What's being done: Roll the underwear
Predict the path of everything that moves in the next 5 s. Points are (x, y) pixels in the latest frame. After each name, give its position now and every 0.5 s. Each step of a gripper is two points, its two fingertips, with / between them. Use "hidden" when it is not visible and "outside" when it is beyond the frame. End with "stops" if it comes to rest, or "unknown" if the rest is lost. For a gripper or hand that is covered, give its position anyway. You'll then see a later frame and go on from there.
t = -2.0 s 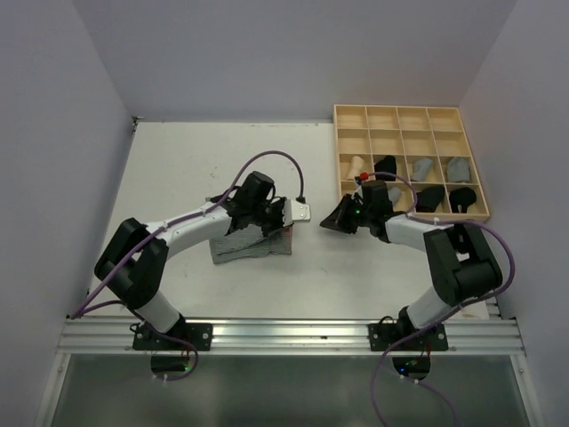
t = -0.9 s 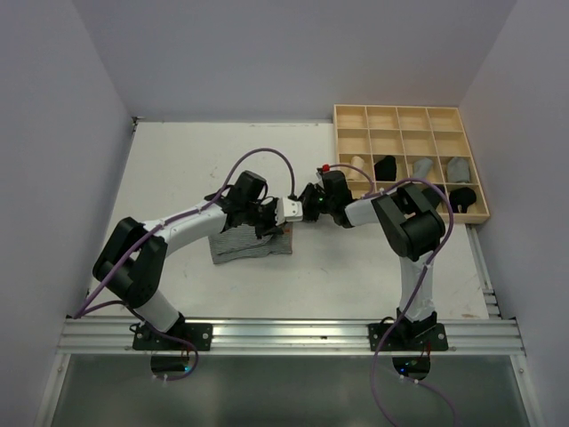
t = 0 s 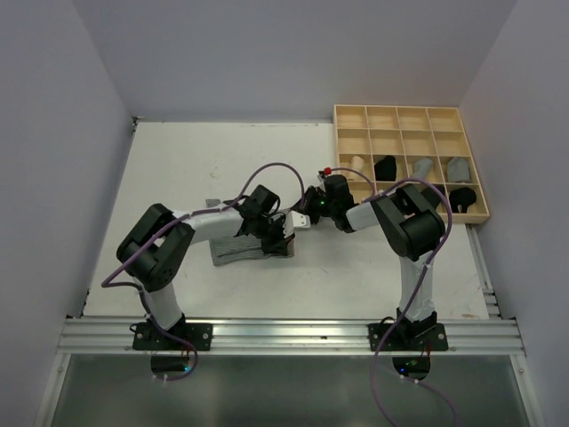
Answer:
robot's left gripper: (288, 254)/(288, 254) (278, 221)/(279, 231) (245, 246)/(246, 251) (242, 249)/(242, 249) (240, 247)/(240, 247) (238, 261)/(238, 265) (242, 241)/(246, 253) (237, 229)/(244, 240) (233, 226)/(241, 236) (233, 232)/(240, 242) (232, 233)/(240, 242)
robot's right gripper: (285, 214)/(285, 214) (285, 214)/(285, 214) (285, 215)/(285, 215) (285, 215)/(285, 215) (285, 215)/(285, 215) (285, 215)/(285, 215) (296, 222)/(298, 223) (300, 229)/(302, 230) (289, 255)/(293, 256) (281, 253)/(286, 255) (279, 253)/(283, 255)

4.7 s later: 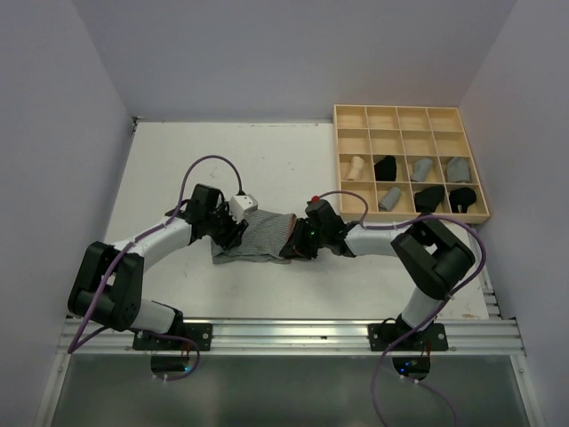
robot's left gripper: (233, 232)/(241, 242) (232, 233)/(240, 242) (232, 235)/(239, 245) (232, 236)/(239, 246) (228, 234)/(234, 246) (219, 256)/(222, 264) (218, 248)/(220, 258) (217, 251)/(219, 256) (217, 249)/(218, 254) (220, 246)/(220, 246) (219, 257)/(219, 257)
robot's right gripper: (280, 253)/(285, 255) (278, 254)/(281, 255) (283, 254)/(283, 254) (292, 260)/(292, 260) (287, 262)/(287, 262) (287, 262)/(287, 262) (288, 263)/(288, 263) (288, 263)/(288, 263) (291, 262)/(291, 262) (290, 258)/(290, 258) (295, 263)/(295, 263)

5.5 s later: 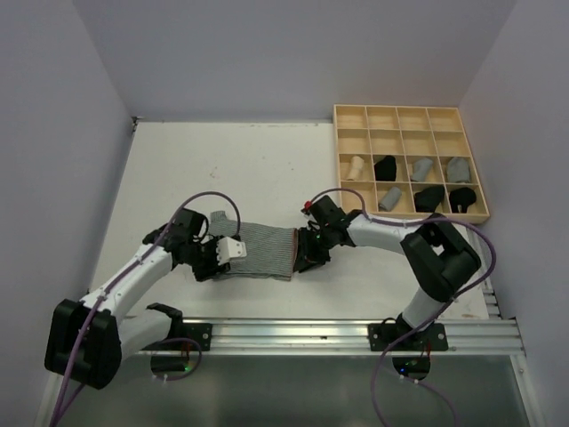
grey striped underwear: (251, 250) (252, 251) (251, 246) (249, 241) (248, 237) (247, 236) (246, 235) (244, 232) stops
robot's left gripper: (218, 261)/(220, 276) (227, 219)/(236, 235) (218, 223)/(225, 226) (204, 211)/(212, 213) (213, 208)/(221, 214) (217, 225)/(223, 225) (209, 211)/(216, 216) (218, 232)/(224, 233) (214, 221)/(219, 223) (204, 231)/(209, 247) (211, 246)/(211, 266)
robot's right gripper: (294, 269)/(299, 269) (277, 224)/(280, 224) (286, 241)/(288, 242) (276, 225)/(279, 226) (269, 210)/(275, 212) (274, 235)/(276, 235) (277, 223)/(280, 223) (269, 254)/(272, 254) (267, 247)/(271, 248) (273, 245)/(281, 240) (278, 263)/(287, 246)

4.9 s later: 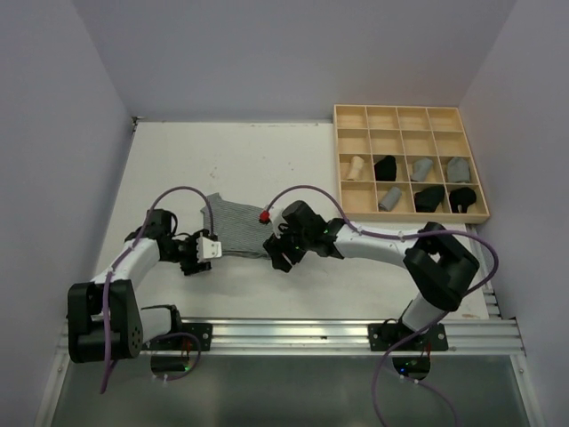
grey striped underwear: (242, 230) (242, 230) (242, 230) (242, 230) (241, 246) (237, 246) (237, 228) (235, 221) (230, 227) (226, 237) (221, 238)
robot's left gripper: (211, 248)/(212, 267) (209, 238)/(209, 257) (209, 244)/(207, 260) (209, 254)/(209, 254) (204, 260)/(204, 260) (200, 239)/(200, 239) (216, 215)/(216, 215) (209, 192)/(212, 203) (193, 213)/(200, 224) (196, 232)/(201, 239) (204, 196)/(210, 206)
robot's right gripper: (274, 265)/(285, 250) (275, 266)/(280, 247) (273, 266)/(275, 249) (271, 255)/(271, 255) (273, 268)/(273, 268) (267, 278)/(267, 278) (275, 241)/(275, 241) (271, 225)/(271, 225) (251, 262)/(252, 263) (250, 226)/(253, 226) (246, 238)/(247, 238)

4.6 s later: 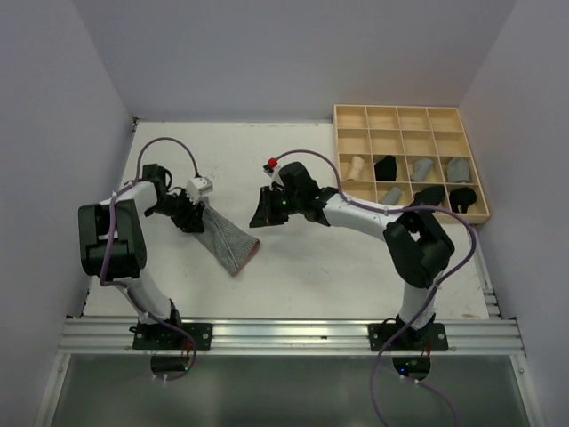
grey striped underwear: (225, 239) (220, 238) (215, 237) (214, 239) (218, 234) (226, 224) (228, 222) (229, 224) (229, 226) (229, 228) (236, 231)
robot's left gripper: (198, 222)/(204, 229) (209, 190)/(215, 200) (180, 158)/(198, 178) (166, 217)/(182, 235) (167, 220)/(182, 237) (185, 221)/(197, 235) (189, 221)/(202, 235) (193, 237)/(203, 247) (197, 241)/(199, 244) (199, 243)/(199, 244) (202, 240)/(203, 240)
robot's right gripper: (251, 225)/(252, 225) (245, 242)/(245, 242) (228, 274)/(228, 274) (208, 235)/(209, 235) (221, 241)/(221, 241) (230, 228)/(231, 228) (230, 240)/(231, 240) (228, 251)/(229, 251) (228, 251)/(229, 251) (231, 254)/(233, 254) (226, 260)/(227, 260)

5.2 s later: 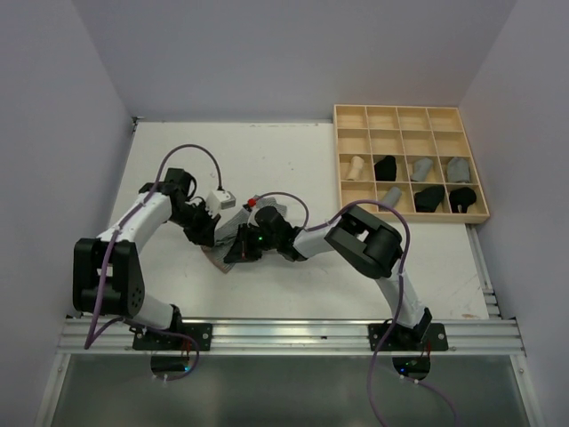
robot's left gripper: (214, 244)/(214, 244) (223, 257)/(223, 257) (223, 256)/(223, 256) (223, 254)/(223, 255) (222, 259)/(223, 260) (225, 268)/(225, 268) (226, 271)/(227, 273) stops
robot's right gripper: (225, 260)/(226, 260) (230, 262)/(231, 262) (229, 267)/(229, 267) (226, 267)/(226, 267) (225, 265)/(225, 265) (236, 266)/(237, 266) (259, 218)/(262, 219) (262, 220)/(269, 222) (263, 222)/(272, 225) (266, 223)/(275, 225) (267, 225)/(270, 226)

